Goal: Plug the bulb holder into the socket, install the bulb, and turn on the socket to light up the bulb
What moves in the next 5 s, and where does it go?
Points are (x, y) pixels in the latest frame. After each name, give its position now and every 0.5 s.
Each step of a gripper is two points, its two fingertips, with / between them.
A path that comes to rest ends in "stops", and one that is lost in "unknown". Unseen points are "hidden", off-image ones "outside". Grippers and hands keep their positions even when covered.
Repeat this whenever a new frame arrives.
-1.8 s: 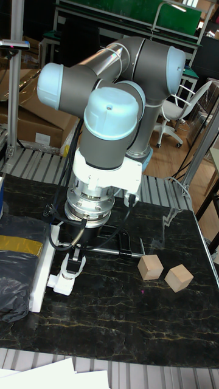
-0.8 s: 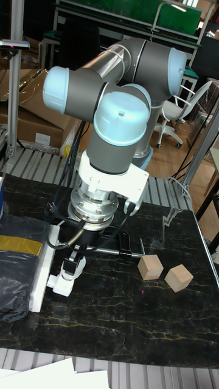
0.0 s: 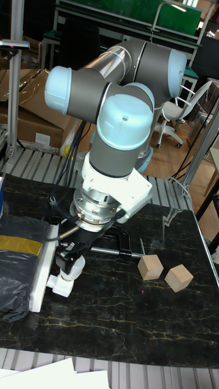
black two-finger gripper: (66, 273)/(80, 258) (65, 271)/(81, 259) (63, 269)/(82, 260) (62, 267)/(84, 259) (63, 268)/(85, 257) (71, 268)/(90, 255) (88, 266)/(103, 251) (102, 268)/(112, 250) (102, 284)/(107, 263) (97, 285)/(101, 264) (91, 282)/(95, 262)

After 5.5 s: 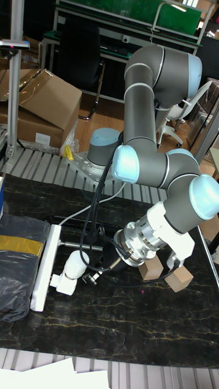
white light bulb: (76, 265) (73, 263) (69, 261) (66, 259) (68, 260) (70, 261) stops
white bulb holder: (65, 283) (63, 283) (63, 281) (62, 279) (62, 280) stops
black two-finger gripper: (85, 280)/(89, 259) (82, 281)/(85, 260) (81, 277)/(85, 257) (84, 271)/(88, 252) (95, 265)/(99, 245) (106, 259)/(109, 239) (106, 257)/(110, 237) (95, 261)/(99, 239) (85, 265)/(89, 241) (78, 268)/(83, 244) (71, 271)/(77, 247)

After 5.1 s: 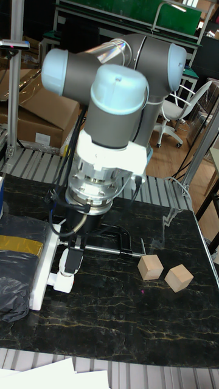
white bulb holder: (62, 281) (62, 281) (62, 281) (62, 281) (62, 281) (62, 282) (62, 282) (62, 282) (63, 282) (67, 282) (69, 283)
white power strip: (45, 267) (45, 267) (45, 267) (45, 267) (45, 267) (45, 267) (45, 267) (45, 267) (46, 267) (48, 269) (50, 269)
black two-finger gripper: (70, 272)/(76, 248) (70, 272)/(75, 249) (71, 273)/(74, 250) (71, 273)/(73, 251) (71, 272)/(73, 253) (70, 271)/(72, 254) (69, 270)/(71, 255) (65, 268)/(71, 254) (62, 266)/(72, 253) (65, 267)/(77, 254) (67, 268)/(80, 255)

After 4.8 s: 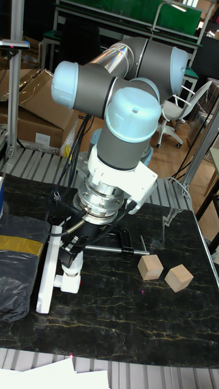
white light bulb: (72, 262) (74, 264) (75, 266) (76, 266) (77, 265) (78, 265) (78, 265) (77, 265) (77, 266) stops
black two-finger gripper: (66, 267)/(79, 254) (68, 269)/(81, 256) (69, 271)/(82, 258) (71, 273)/(83, 257) (73, 274)/(84, 256) (75, 275)/(84, 255) (76, 273)/(82, 256) (77, 270)/(80, 256) (76, 271)/(81, 257) (75, 272)/(83, 258) (73, 271)/(85, 259)

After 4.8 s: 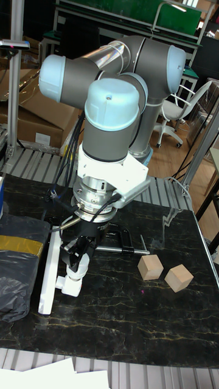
white light bulb: (78, 267) (78, 267) (79, 266) (80, 265) (82, 265) (82, 265) (81, 265) (81, 266) stops
black two-finger gripper: (74, 271)/(85, 259) (73, 271)/(86, 259) (73, 270)/(88, 258) (75, 268)/(90, 252) (77, 266)/(91, 247) (83, 268)/(90, 247) (82, 269)/(87, 250) (82, 270)/(85, 254) (82, 271)/(85, 257) (81, 271)/(86, 257) (79, 269)/(86, 257)

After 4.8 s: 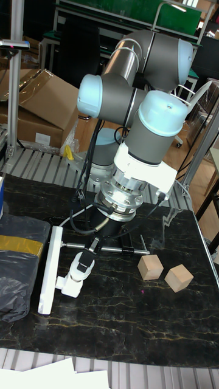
white light bulb: (81, 267) (80, 266) (81, 265) (82, 266) (82, 267) (83, 267) (84, 267) (85, 266) stops
black two-finger gripper: (81, 271)/(86, 257) (77, 267)/(86, 256) (76, 266)/(89, 256) (76, 266)/(91, 257) (77, 267)/(93, 258) (77, 267)/(95, 258) (78, 268)/(96, 258) (79, 269)/(97, 257) (80, 270)/(98, 255) (82, 271)/(99, 254) (104, 271)/(115, 251)

